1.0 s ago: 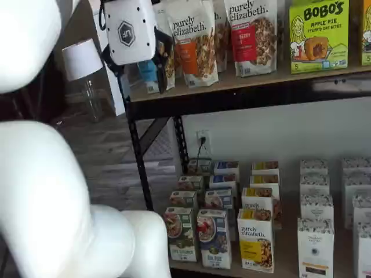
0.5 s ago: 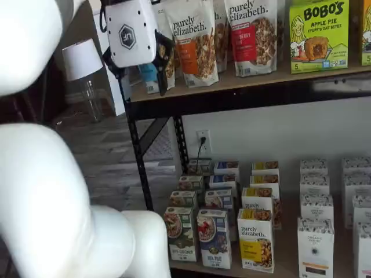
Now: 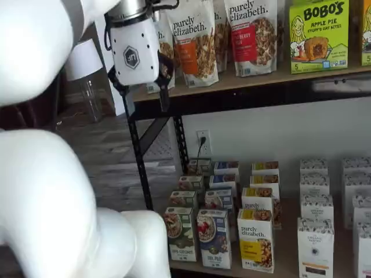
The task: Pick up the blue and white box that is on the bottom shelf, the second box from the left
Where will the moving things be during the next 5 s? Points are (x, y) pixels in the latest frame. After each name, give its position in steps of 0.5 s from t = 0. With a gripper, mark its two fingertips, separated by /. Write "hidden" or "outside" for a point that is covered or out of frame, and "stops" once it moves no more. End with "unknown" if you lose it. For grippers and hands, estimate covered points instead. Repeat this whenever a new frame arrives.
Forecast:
gripper: (132, 110)/(164, 107) (141, 130)/(172, 127) (152, 149)/(181, 148) (159, 168)/(186, 168) (161, 180)/(187, 181) (163, 187)/(189, 188) (165, 193)/(190, 193) (166, 197)/(191, 198) (169, 202)/(193, 203) (171, 205)/(194, 206) (174, 209)/(196, 210)

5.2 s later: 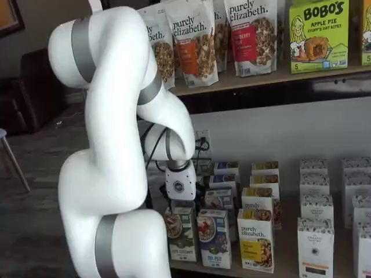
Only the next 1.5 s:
gripper: (175, 209)/(198, 211) (177, 213)/(199, 214) (181, 212)/(202, 212) (185, 213)/(207, 213)

